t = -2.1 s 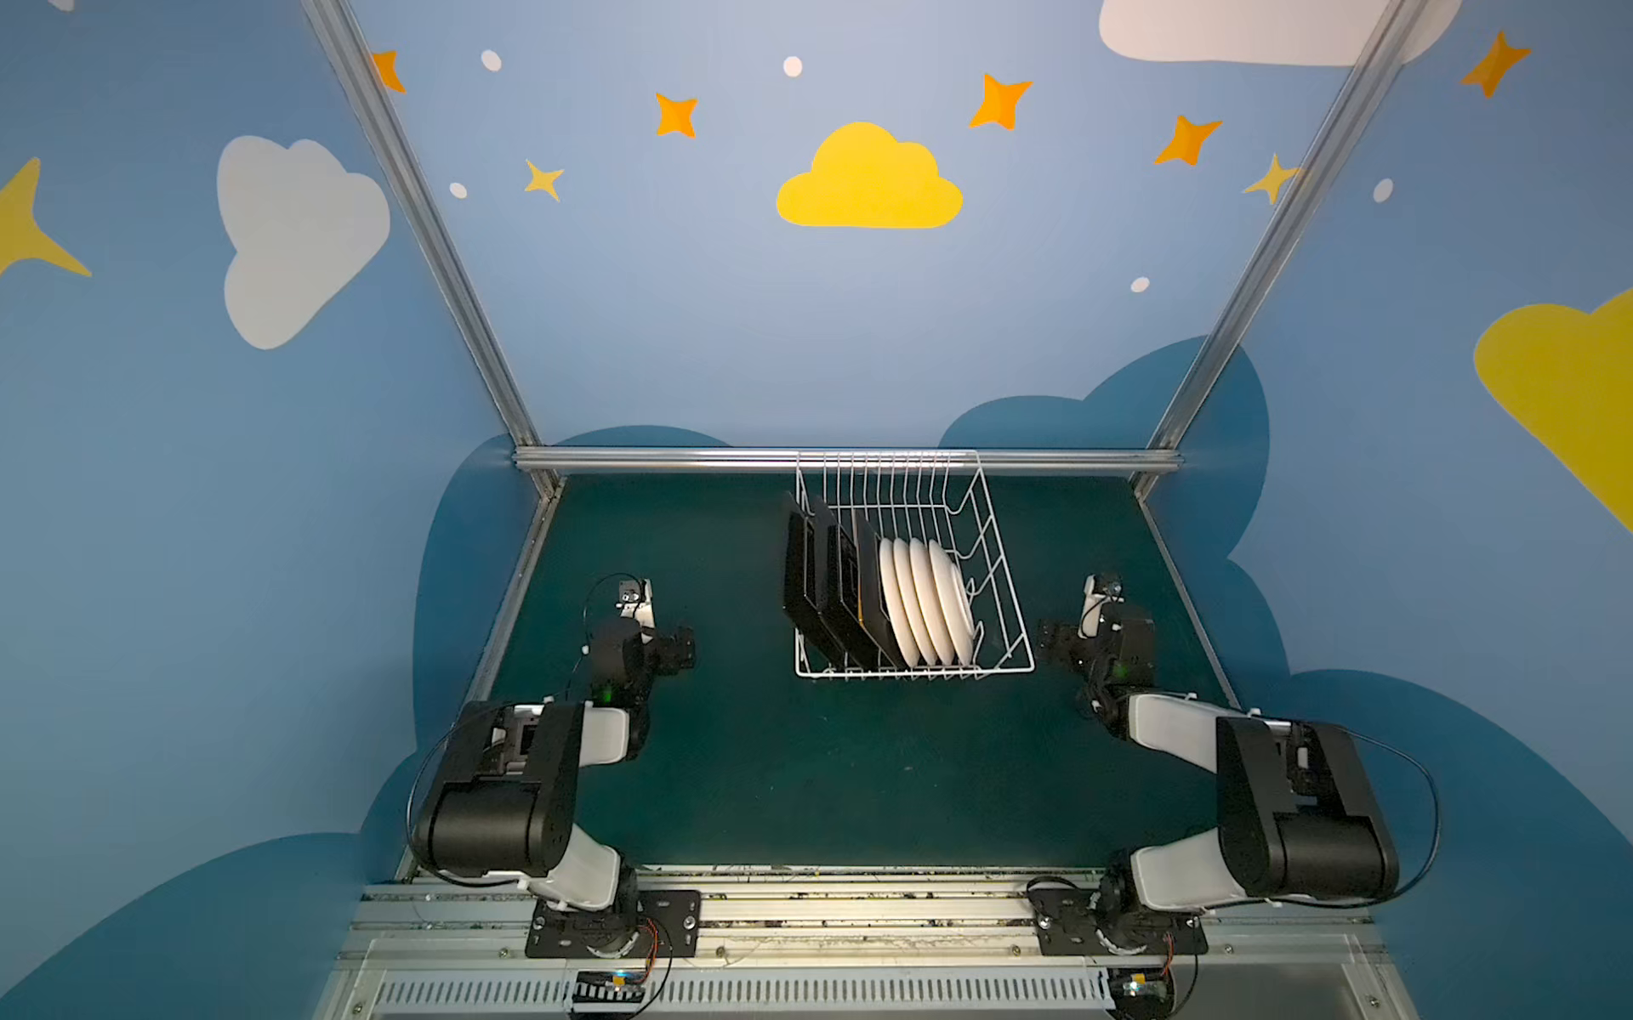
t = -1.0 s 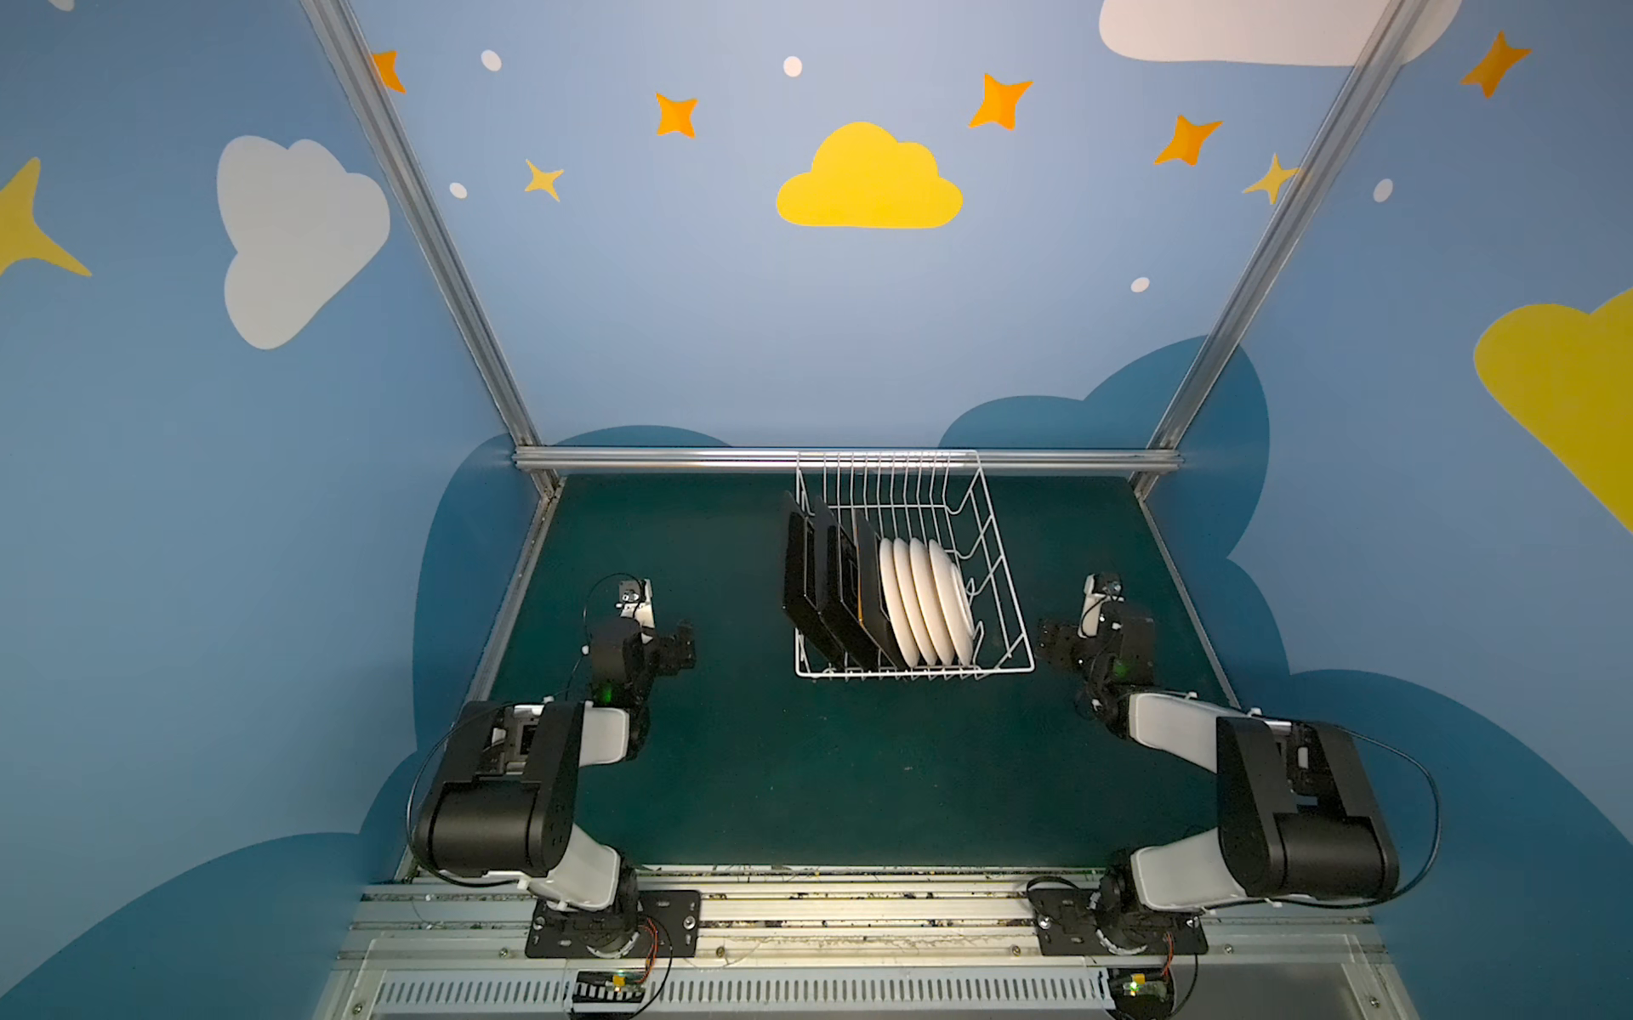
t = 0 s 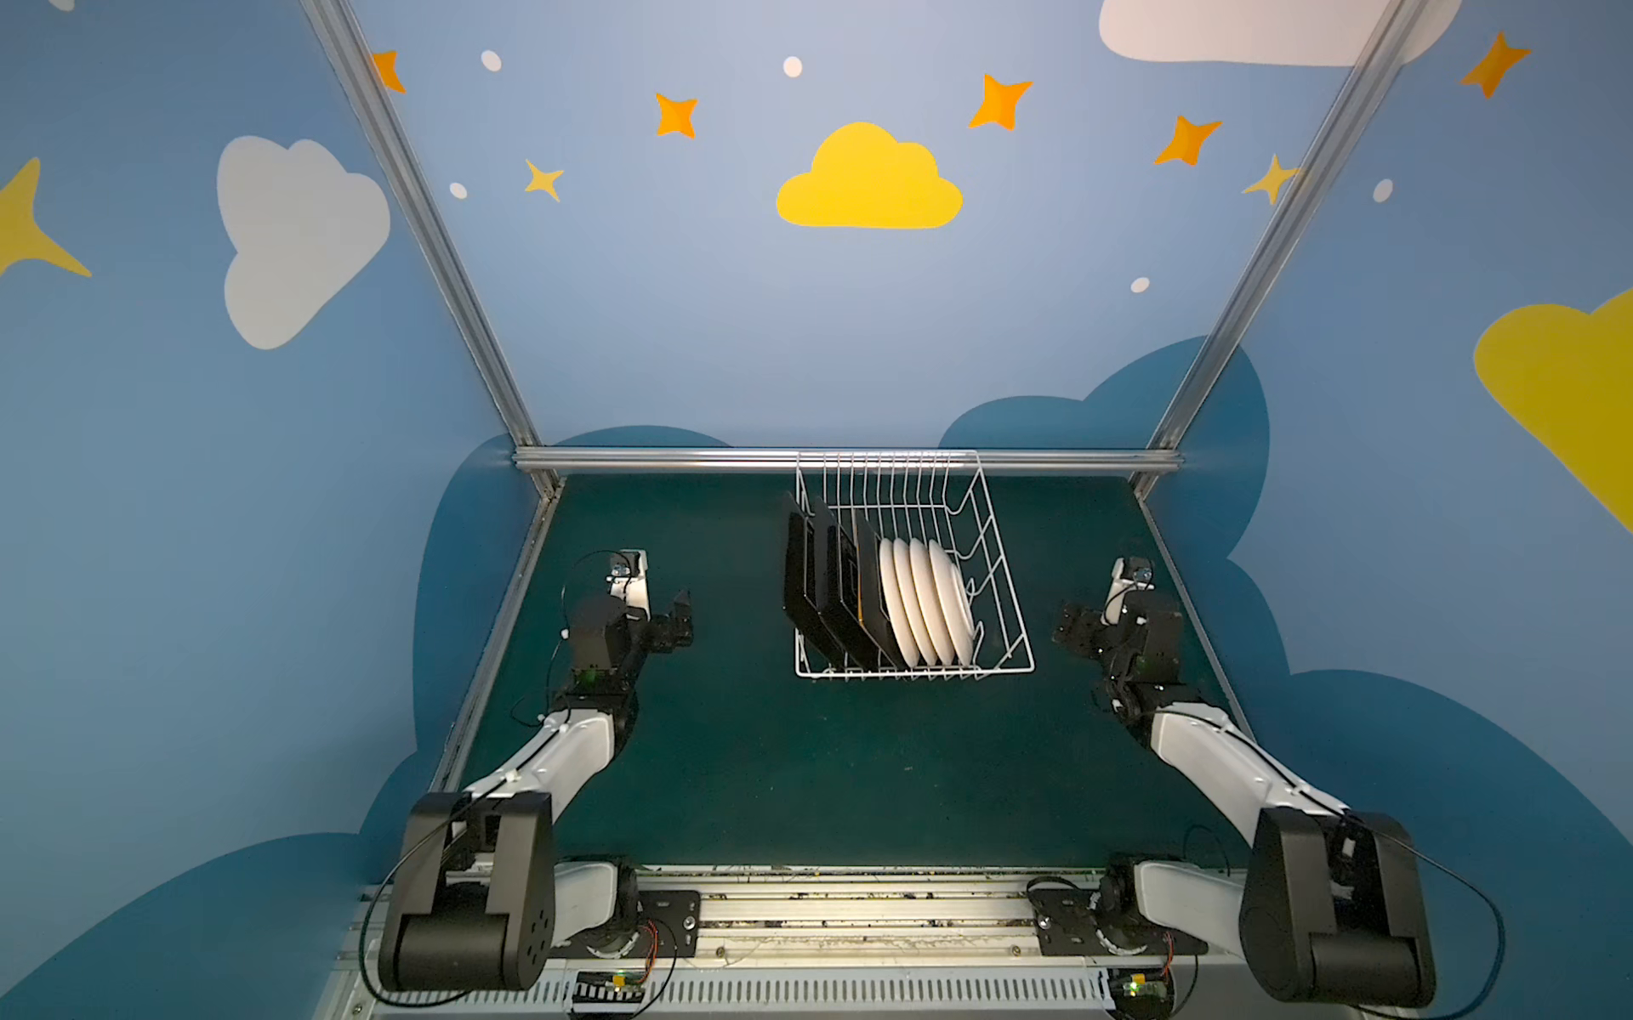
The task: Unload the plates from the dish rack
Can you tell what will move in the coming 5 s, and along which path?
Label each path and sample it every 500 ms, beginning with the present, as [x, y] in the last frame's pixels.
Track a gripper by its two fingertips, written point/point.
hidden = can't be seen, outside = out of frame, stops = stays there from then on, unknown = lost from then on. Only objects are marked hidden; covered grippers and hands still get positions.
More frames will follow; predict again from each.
left gripper: [689, 637]/[686, 602] [686, 569]/[691, 513] [720, 568]/[725, 521] [753, 567]/[758, 530] [786, 566]/[791, 538] [793, 566]/[799, 540] [802, 565]/[810, 539] [804, 570]/[814, 544] stops
right gripper: [1054, 645]/[1059, 612] [1072, 617]/[1079, 586] [1052, 608]/[1054, 576] [1032, 598]/[1028, 566] [1013, 589]/[1003, 556] [1008, 592]/[995, 561] [1007, 594]/[995, 562] [1004, 595]/[991, 564] stops

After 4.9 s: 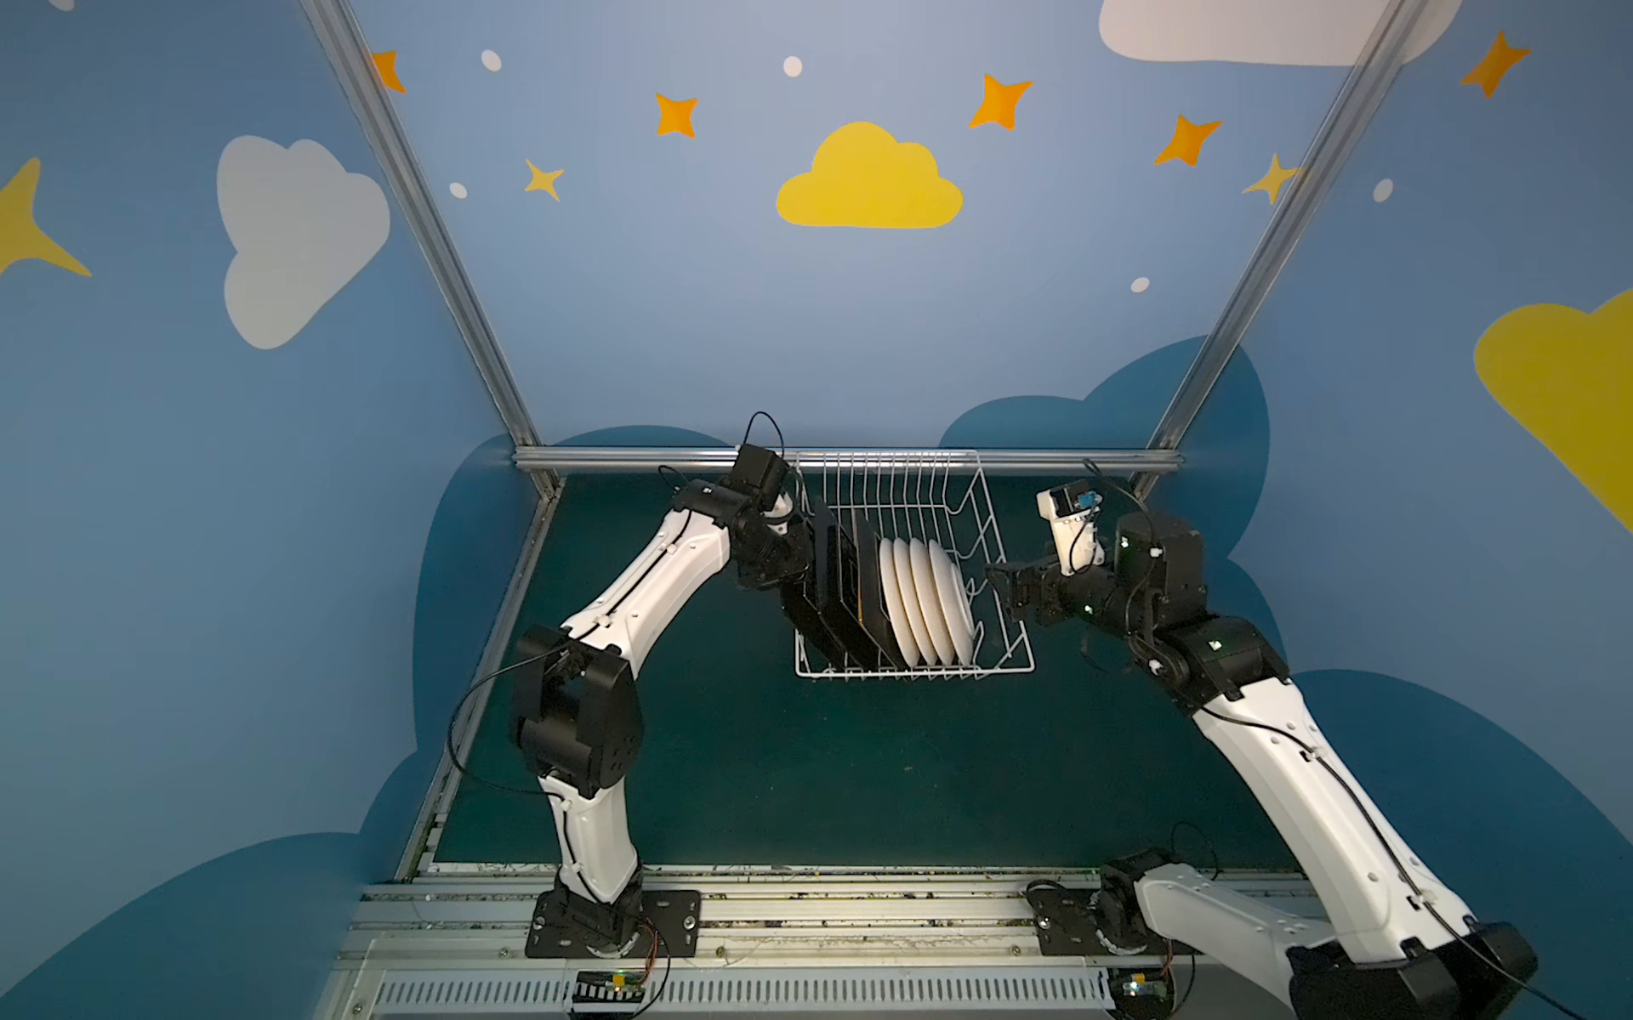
square floral plate with black underside: [814, 586] [816, 586] [816, 586] [811, 584] [807, 577] [799, 572] [776, 559] [751, 535] [745, 504] [770, 502] [786, 509]
left gripper: [801, 576]/[814, 553] [804, 574]/[811, 566] [804, 574]/[811, 569] [799, 569]/[806, 564] [794, 561]/[801, 556] [786, 556]/[794, 551] [764, 544]/[772, 539] [744, 533]/[749, 528] [737, 526]/[731, 521] [752, 539]/[745, 533] [759, 550]/[752, 542]
right gripper: [993, 597]/[982, 569] [987, 599]/[977, 571] [982, 604]/[972, 576] [982, 609]/[972, 579] [980, 609]/[970, 579] [975, 609]/[965, 581] [972, 607]/[962, 579] [970, 591]/[960, 560] [958, 545]/[947, 513] [941, 500]/[926, 470] [918, 500]/[897, 467]

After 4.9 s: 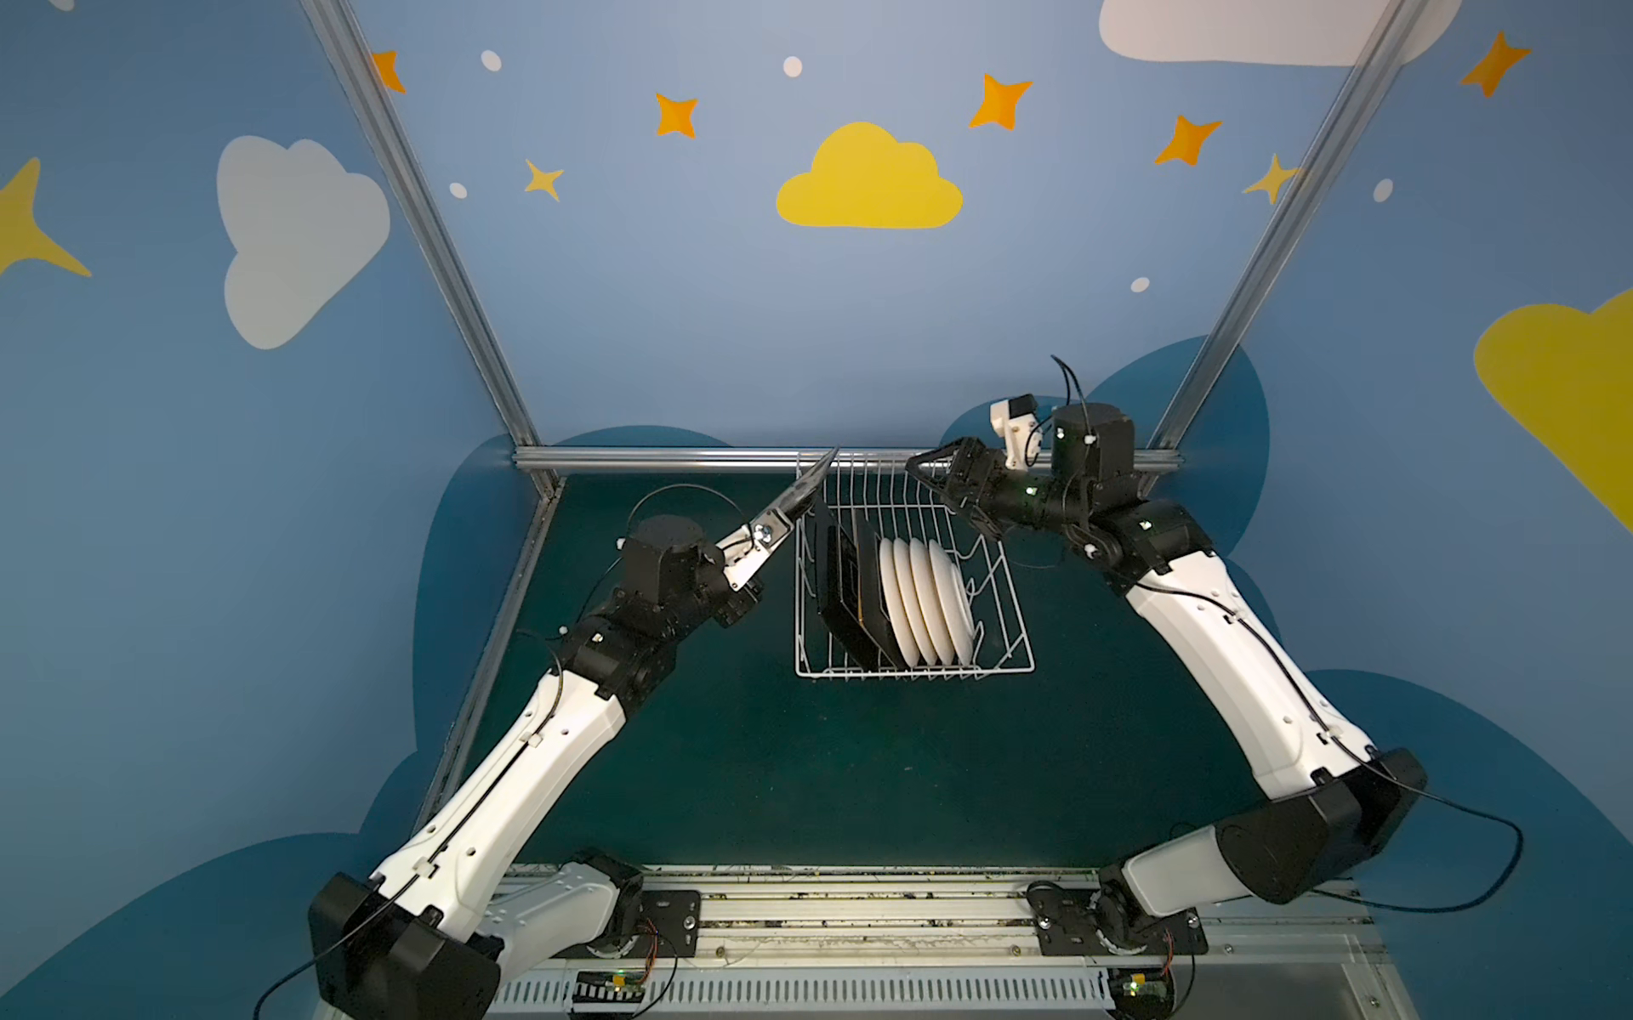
square floral plate with black underside: [783, 507] [792, 514] [800, 527] [801, 533] [801, 533] [799, 528] [821, 513] [834, 497] [838, 483] stops
left gripper: [758, 548]/[750, 541] [763, 555]/[757, 546] [771, 565]/[766, 556] [776, 571]/[771, 564] [776, 569]/[771, 559] [792, 573]/[761, 518] [780, 579]/[736, 517] [764, 563]/[729, 507] [748, 529]/[736, 486] [754, 509]/[758, 476] [774, 503]/[782, 478]
right gripper: [926, 495]/[906, 464] [895, 514]/[875, 476] [867, 535]/[848, 496] [853, 541]/[835, 519] [845, 538]/[839, 530] [845, 538]/[840, 530] [867, 524]/[862, 518] [881, 512]/[876, 506] [888, 500]/[882, 493] stops

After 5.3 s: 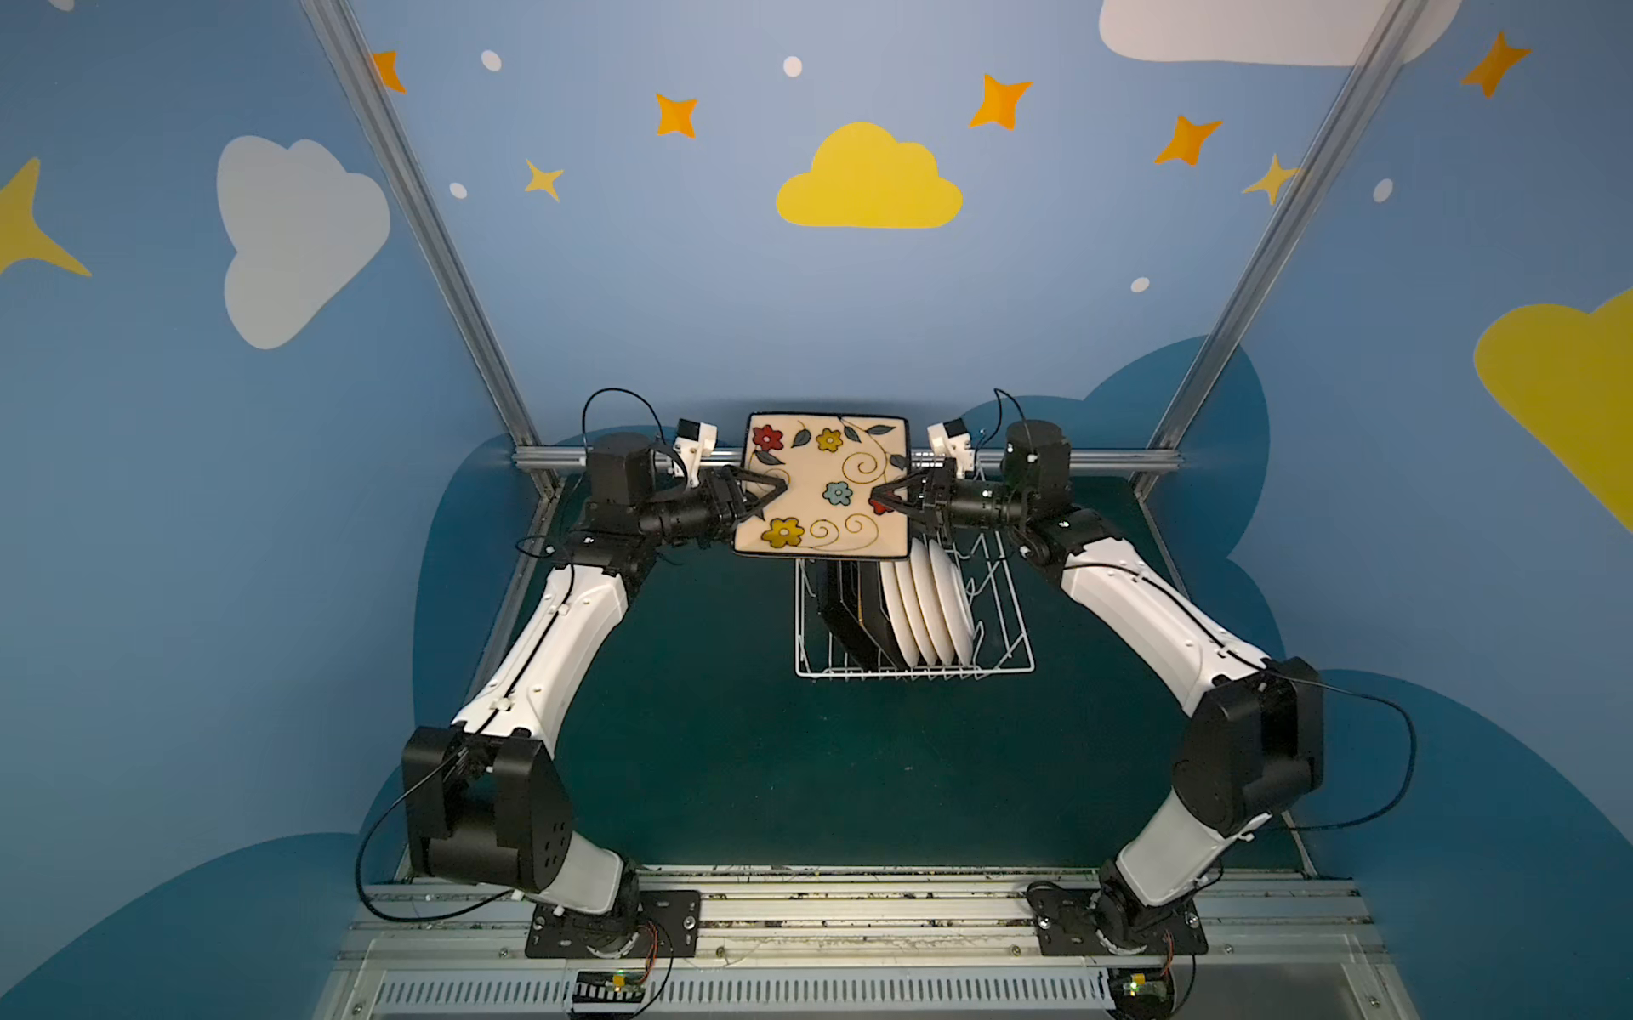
square floral plate with black underside: [824, 484] [822, 484] [824, 486] [821, 496] [816, 502] [792, 497] [743, 494] [697, 511] [689, 541] [690, 568] [684, 573]
left gripper: [778, 500]/[788, 484] [778, 500]/[780, 492] [776, 503]/[778, 496] [775, 508]/[778, 503] [771, 515]/[773, 509] [749, 512]/[751, 505] [700, 512]/[703, 504] [657, 526]/[659, 518] [652, 552]/[654, 544] [655, 574]/[657, 567] [651, 576]/[654, 571]
right gripper: [873, 500]/[867, 492] [870, 500]/[865, 492] [870, 500]/[867, 492] [868, 506]/[861, 490] [876, 515]/[856, 479] [888, 515]/[869, 479] [907, 529]/[893, 503] [899, 603]/[880, 572] stops

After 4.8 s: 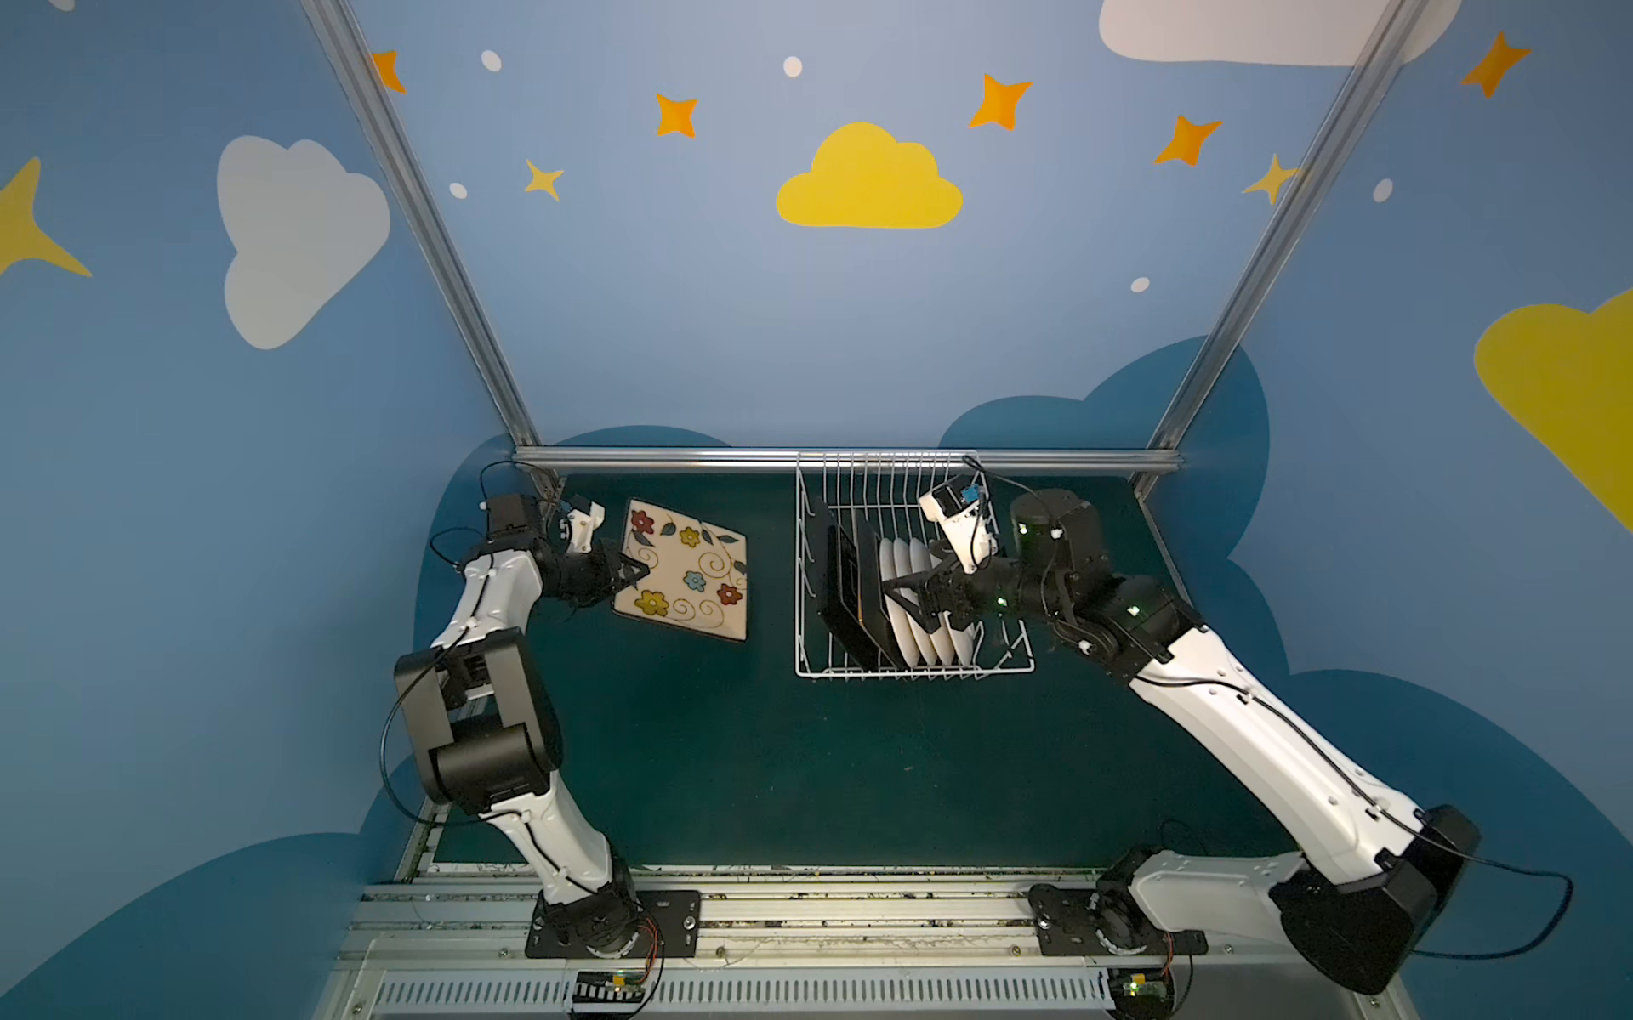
left gripper: [648, 574]/[651, 569] [656, 579]/[659, 574] [657, 581]/[660, 575] [645, 582]/[650, 564] [637, 589]/[646, 576] [628, 562]/[629, 543] [619, 527]/[609, 501] [666, 528]/[663, 498] [732, 575]/[744, 547] [793, 592]/[804, 566] [827, 589]/[834, 564]
right gripper: [901, 612]/[883, 584] [901, 612]/[882, 584] [901, 612]/[880, 584] [901, 615]/[880, 587] [901, 617]/[880, 592] [901, 617]/[880, 592] [901, 617]/[880, 592] [909, 621]/[889, 593] [926, 629]/[906, 598] [936, 635]/[919, 604] [936, 643]/[916, 612]

